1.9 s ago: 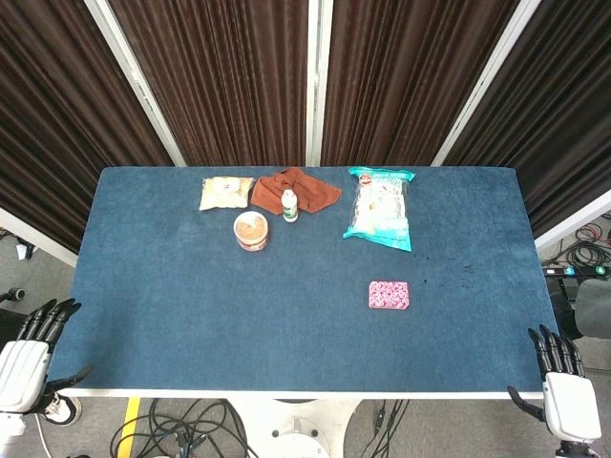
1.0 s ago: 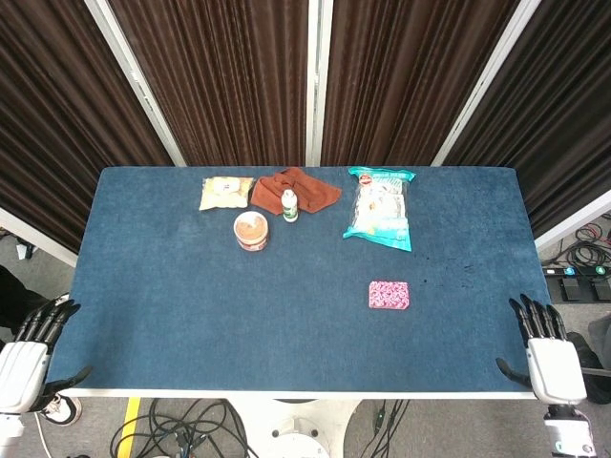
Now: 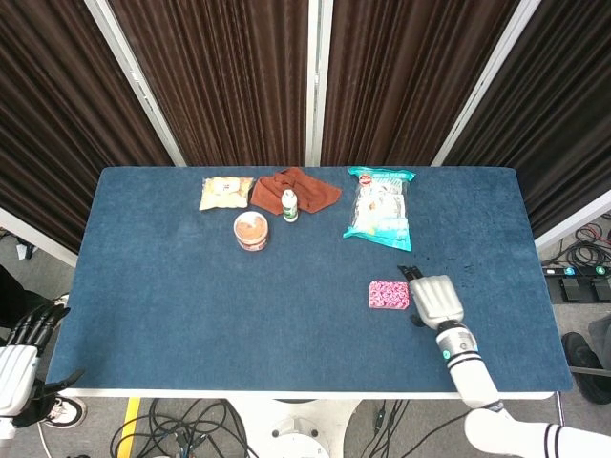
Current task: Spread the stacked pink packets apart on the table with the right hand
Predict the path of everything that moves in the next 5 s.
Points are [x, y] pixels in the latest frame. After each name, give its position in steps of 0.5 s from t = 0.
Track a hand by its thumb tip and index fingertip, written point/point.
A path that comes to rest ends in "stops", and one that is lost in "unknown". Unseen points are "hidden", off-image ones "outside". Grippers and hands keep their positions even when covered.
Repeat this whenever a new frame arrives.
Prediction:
pink patterned packet: [389, 295] [389, 295] [389, 295] [389, 295] [389, 295] [389, 295] [389, 294] [385, 289] [359, 280] [344, 281] [335, 282]
left hand: [83, 370]/[70, 309] [79, 370]/[65, 309] [78, 370]/[64, 309] [78, 368]/[62, 308] [76, 368]/[60, 308] [75, 369]/[59, 309] [74, 370]/[59, 310] [74, 371]/[57, 309] [71, 370]/[52, 310] [68, 369]/[45, 310] [67, 369]/[42, 310]
right hand: [411, 317]/[398, 266] [397, 316]/[385, 271] [393, 314]/[382, 273] [390, 311]/[380, 273] [389, 309]/[378, 275] [390, 308]/[380, 277] [390, 307]/[381, 275] [387, 304]/[377, 271] [361, 296]/[349, 261] [346, 299]/[331, 258] [347, 303]/[329, 255]

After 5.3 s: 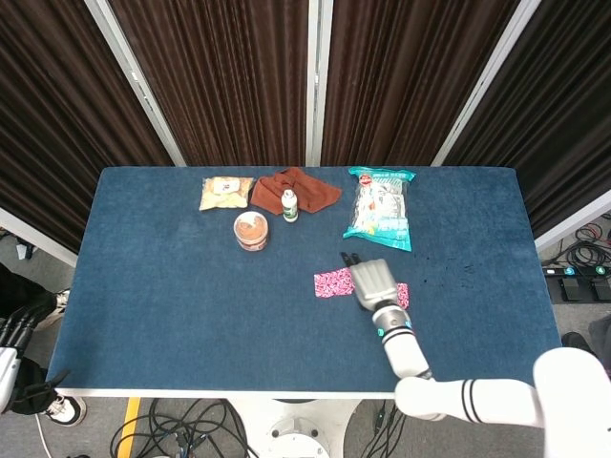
pink patterned packet: [389, 296] [389, 296] [389, 296] [389, 296] [388, 296] [388, 296] [388, 296] [388, 295] [383, 295] [357, 307] [341, 328]
right hand: [362, 306]/[342, 253] [392, 314]/[379, 271] [386, 313]/[376, 274] [386, 311]/[376, 274] [386, 310]/[375, 275] [386, 310]/[375, 276] [386, 310]/[375, 277] [386, 310]/[376, 276] [381, 310]/[371, 275] [358, 323]/[343, 288] [343, 344]/[321, 308]

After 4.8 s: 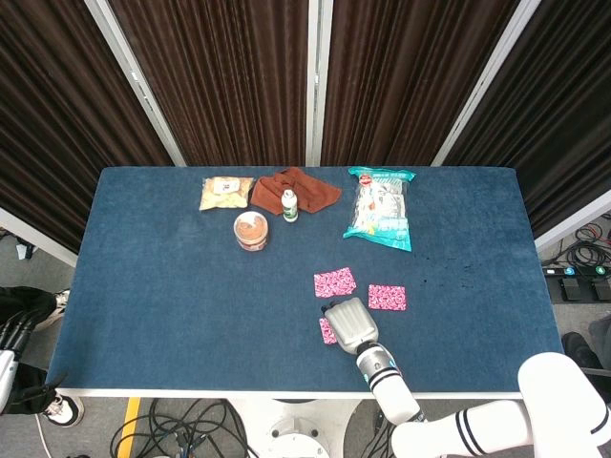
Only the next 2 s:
left hand: [67, 373]/[42, 314] [66, 373]/[41, 314] [68, 373]/[43, 314] [72, 373]/[51, 314] [74, 373]/[54, 313]
right hand: [342, 343]/[322, 309] [344, 346]/[321, 307] [364, 337]/[337, 282] [435, 334]/[415, 279] [479, 343]/[466, 291]

